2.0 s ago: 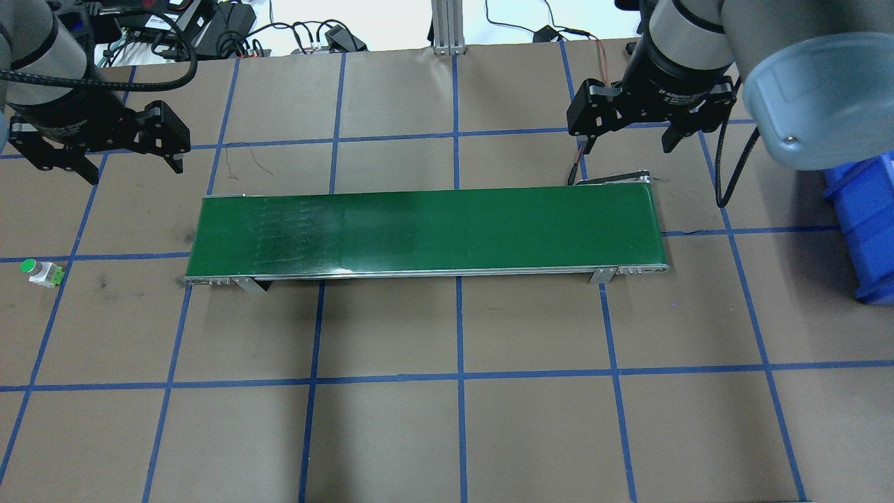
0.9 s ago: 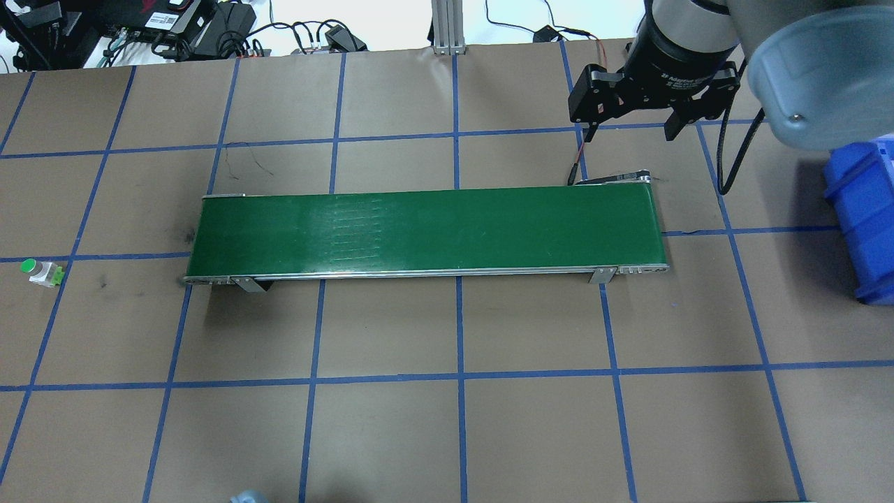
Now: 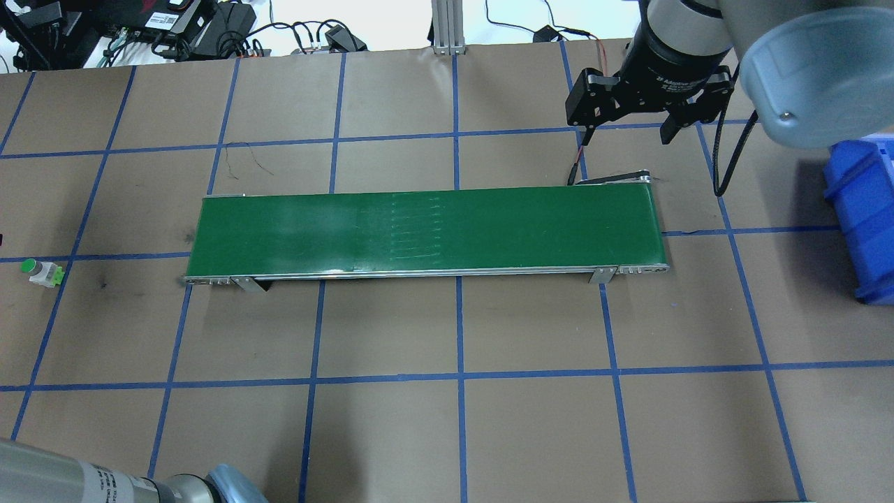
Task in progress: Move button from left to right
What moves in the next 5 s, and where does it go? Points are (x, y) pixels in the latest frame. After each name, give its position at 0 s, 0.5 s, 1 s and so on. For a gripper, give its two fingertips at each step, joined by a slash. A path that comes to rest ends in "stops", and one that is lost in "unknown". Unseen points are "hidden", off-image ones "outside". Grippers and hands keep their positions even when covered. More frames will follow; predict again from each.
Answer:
green push button: (43, 272) (43, 272) (43, 272) (43, 272) (32, 262) (41, 223) (118, 186) (174, 188) (190, 206) (197, 219) (212, 225)
left gripper: outside (0, 275)/(41, 259) (10, 281)/(60, 268) (30, 284)/(64, 274) (26, 272)/(56, 267) (34, 232)/(67, 230) (110, 193)/(142, 195) (164, 193)/(197, 198) (181, 208)/(212, 214) (189, 220)/(218, 226) (190, 228)/(225, 230)

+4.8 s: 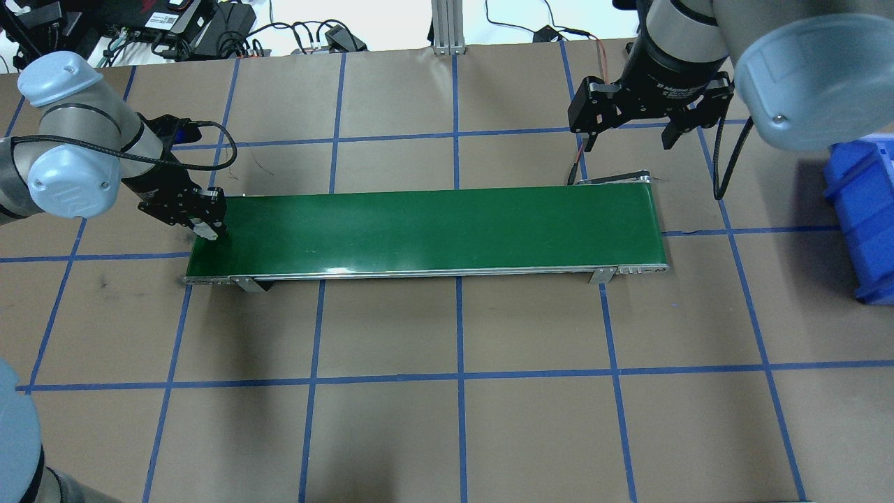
green push button: (201, 225) (229, 225) (260, 225) (294, 223) (328, 222) (362, 222) (396, 220) (433, 219) (470, 218) (505, 217) (531, 214)
left gripper: (191, 226)/(221, 232) (187, 230)/(233, 226) (171, 230)/(232, 219) (130, 220)/(201, 210) (113, 211)/(187, 202) (110, 208)/(184, 200) (108, 208)/(183, 200) (103, 208)/(179, 199) (98, 207)/(176, 198) stops
right gripper: (585, 152)/(666, 148) (585, 152)/(666, 148) (583, 149)/(663, 146) (565, 139)/(639, 139) (526, 140)/(590, 144) (493, 155)/(549, 164) (479, 169)/(531, 181) (476, 183)/(528, 197) (471, 195)/(524, 211) (483, 210)/(535, 224) (510, 217)/(545, 222)

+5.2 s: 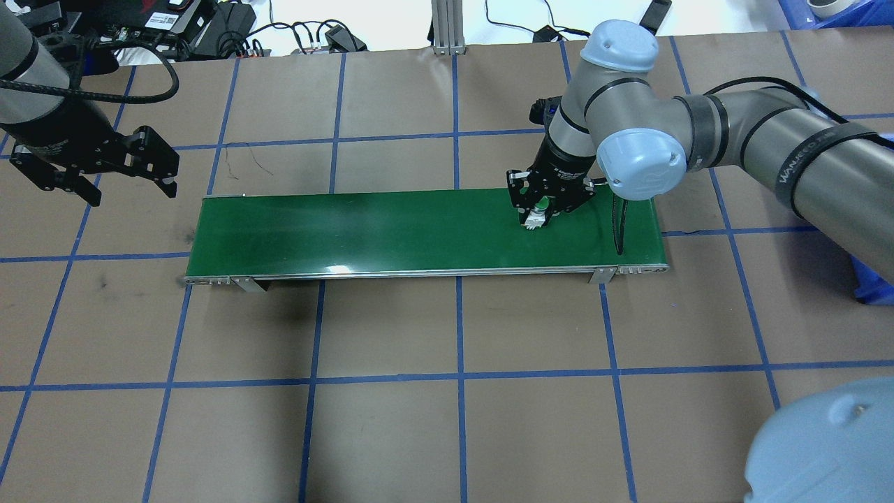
green push button: (538, 212) (613, 158) (803, 136) hidden hidden hidden hidden hidden hidden hidden hidden
right gripper: (522, 218)/(549, 218) (596, 160)/(627, 162) (779, 142)/(814, 144) outside outside outside outside outside outside outside outside

